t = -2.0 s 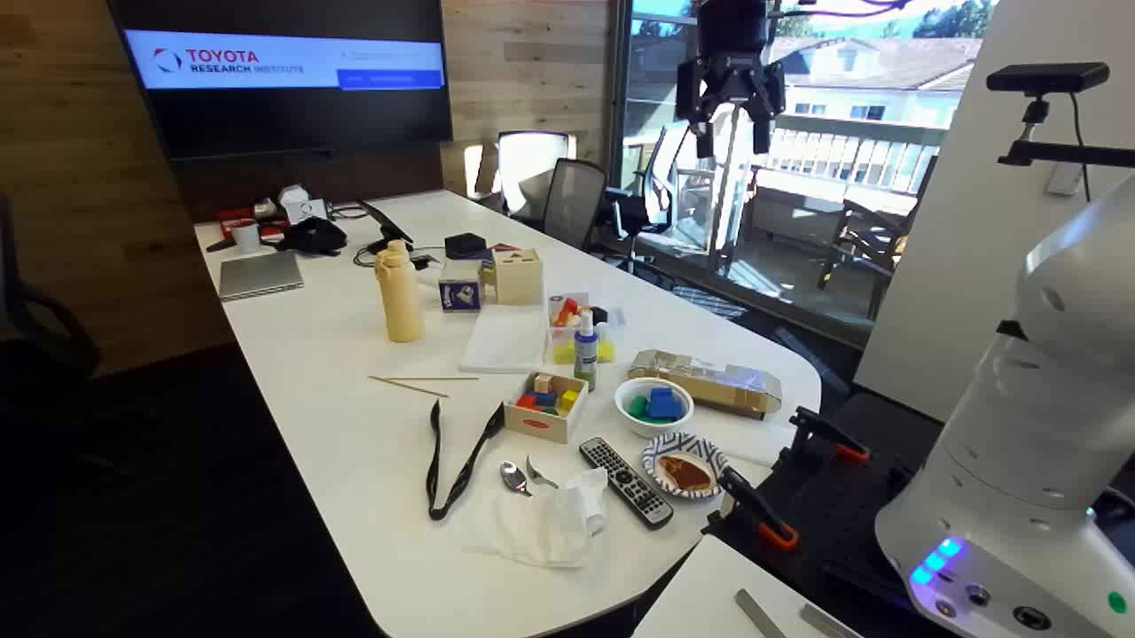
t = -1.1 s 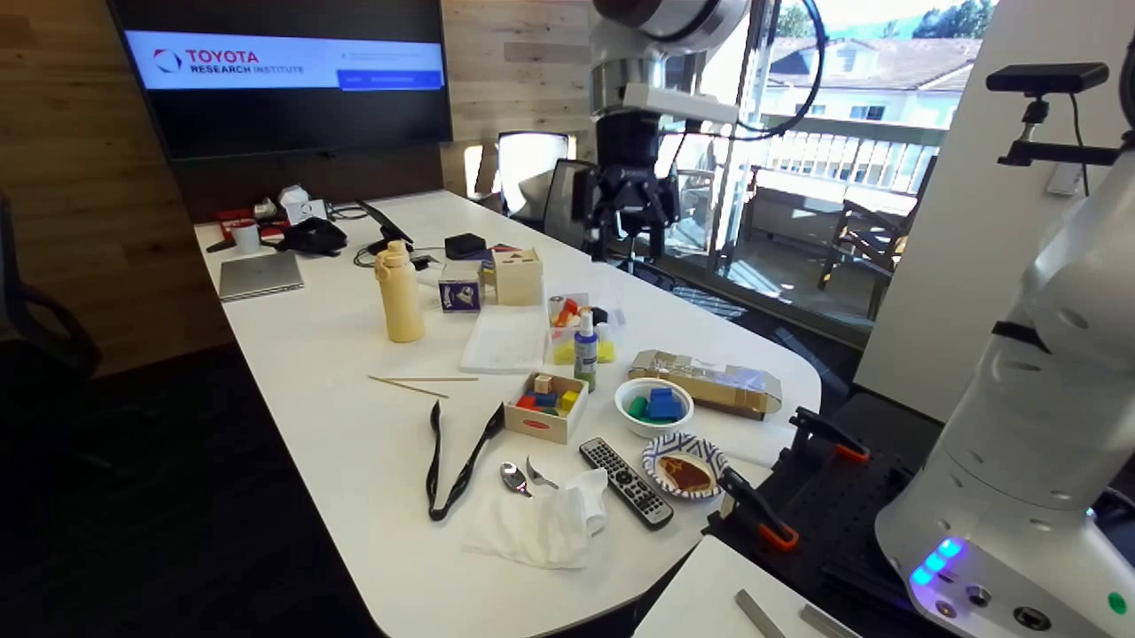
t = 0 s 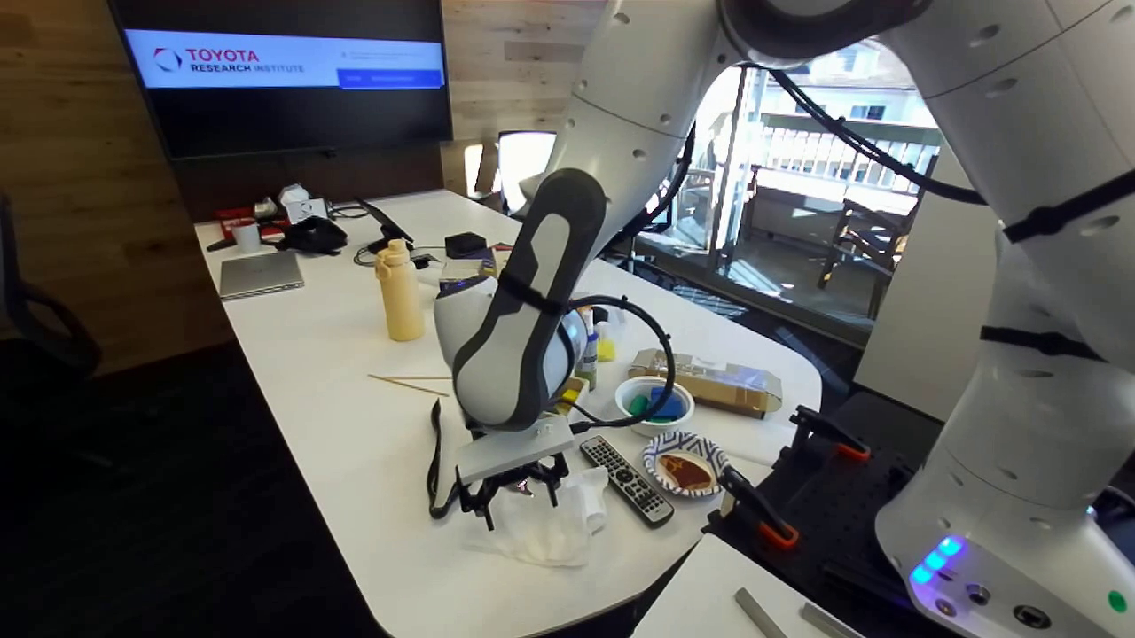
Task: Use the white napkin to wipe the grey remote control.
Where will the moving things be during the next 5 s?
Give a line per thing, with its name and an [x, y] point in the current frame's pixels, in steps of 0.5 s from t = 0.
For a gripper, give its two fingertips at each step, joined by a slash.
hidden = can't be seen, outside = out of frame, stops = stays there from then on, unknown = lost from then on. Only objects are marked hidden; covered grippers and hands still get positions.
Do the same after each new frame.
white napkin: [528, 528] [528, 528] [539, 535] [518, 531] [513, 503] [559, 482] [599, 471] [618, 493] [644, 527] [644, 520] [624, 480]
gripper: [550, 502]/[492, 524] [547, 514]/[493, 534] [533, 534]/[495, 548] [499, 529]/[493, 531] [486, 480]/[485, 480] [572, 444]/[572, 444] [624, 440]/[623, 440] [632, 472]/[631, 472] [659, 505]/[658, 505] [647, 493]/[646, 494] [612, 456]/[612, 456]

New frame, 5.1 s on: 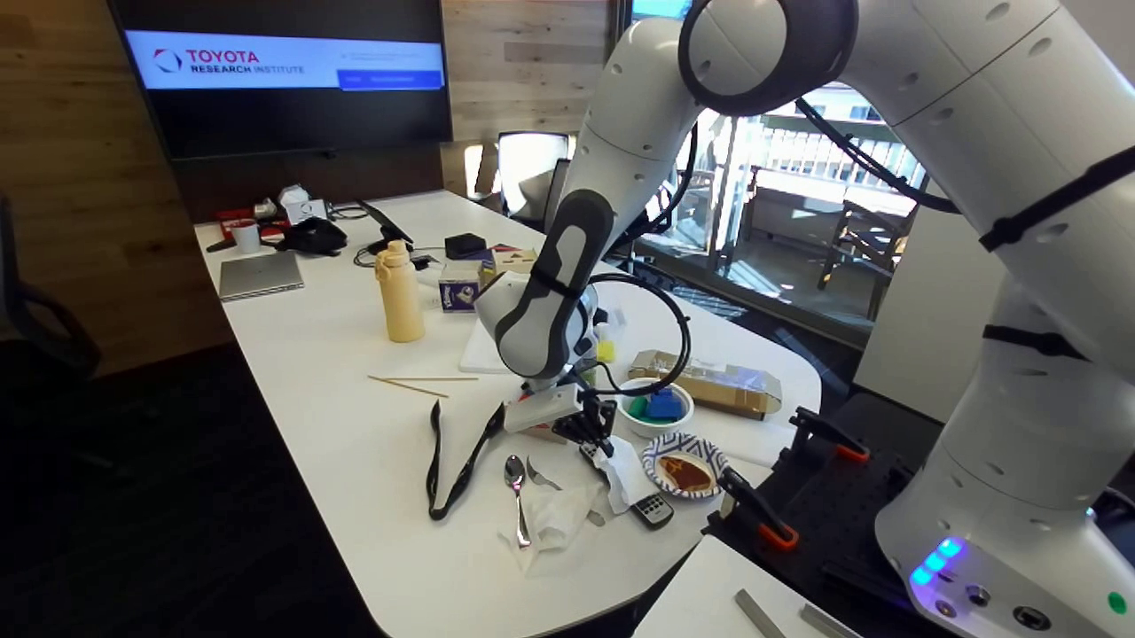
white napkin: [621, 475] [602, 455] [593, 448] [596, 465] [626, 503] [648, 520] [638, 504] [622, 482] [606, 459] stops
gripper: [608, 453]/[608, 453] [585, 439]/[584, 439] [571, 429]/[570, 429] [575, 453]/[575, 454] [630, 502]/[629, 502] [660, 532]/[659, 532] [635, 505]/[635, 505] [611, 472]/[610, 472] [598, 445]/[598, 445] [596, 436]/[595, 436] [602, 448]/[601, 448]

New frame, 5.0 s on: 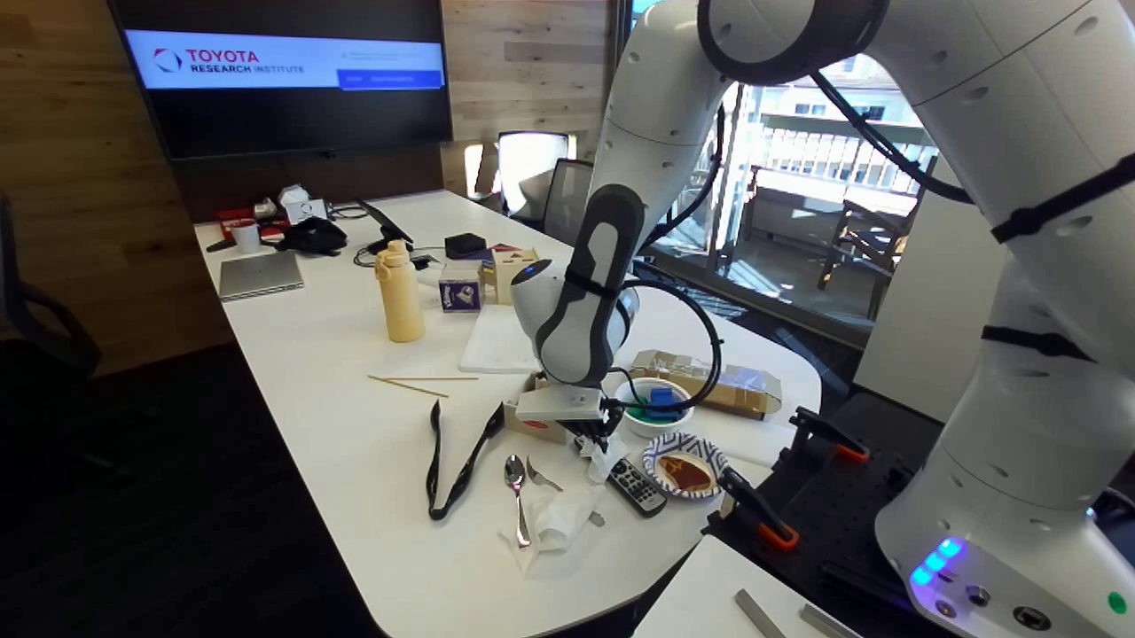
white napkin: [599, 459] [632, 486] [674, 517] [652, 497] [630, 476] [611, 460] [607, 463] [602, 466] [613, 485] [627, 508] [572, 494]
gripper: [602, 448]/[601, 448] [628, 467]/[628, 467] [668, 506]/[668, 506] [657, 491]/[657, 491] [620, 453]/[620, 453] [591, 434]/[590, 434] [572, 411]/[571, 411] [572, 431]/[572, 431] [608, 479]/[608, 479] [625, 503]/[625, 503] [555, 465]/[554, 466]

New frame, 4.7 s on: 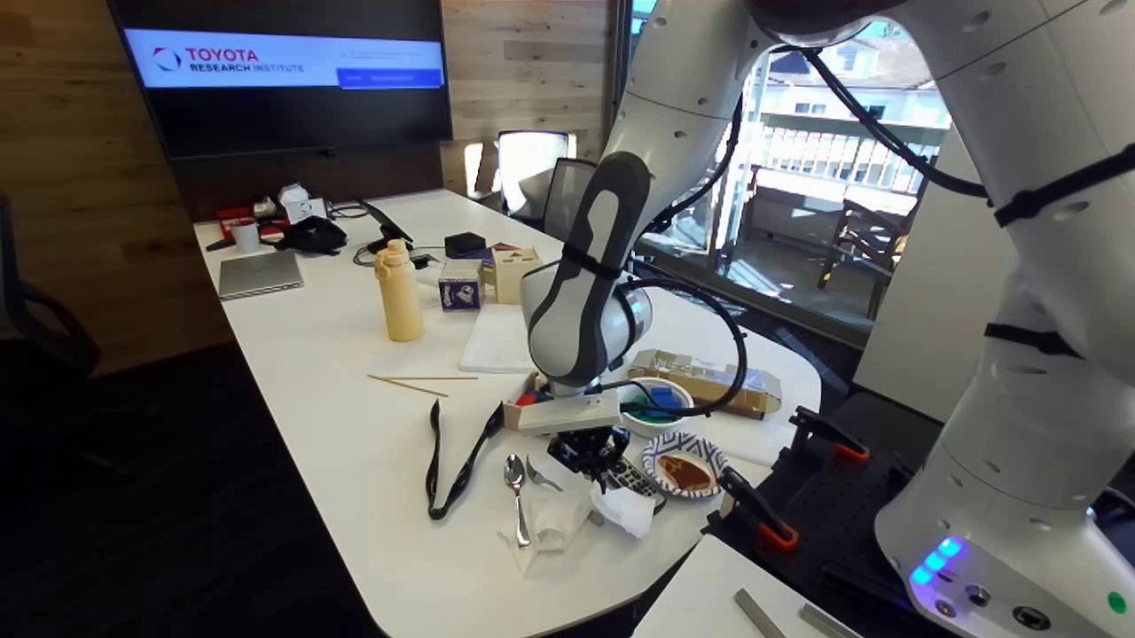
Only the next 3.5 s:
white napkin: [622, 509] [528, 480] [497, 508] [478, 526] [466, 535] [456, 542] stops
gripper: [601, 490]/[600, 490] [511, 447]/[510, 447] [478, 465]/[477, 465] [455, 525]/[454, 526] [450, 535]/[433, 541] [448, 516]/[398, 533] [475, 455]/[419, 469] [557, 411]/[506, 423]

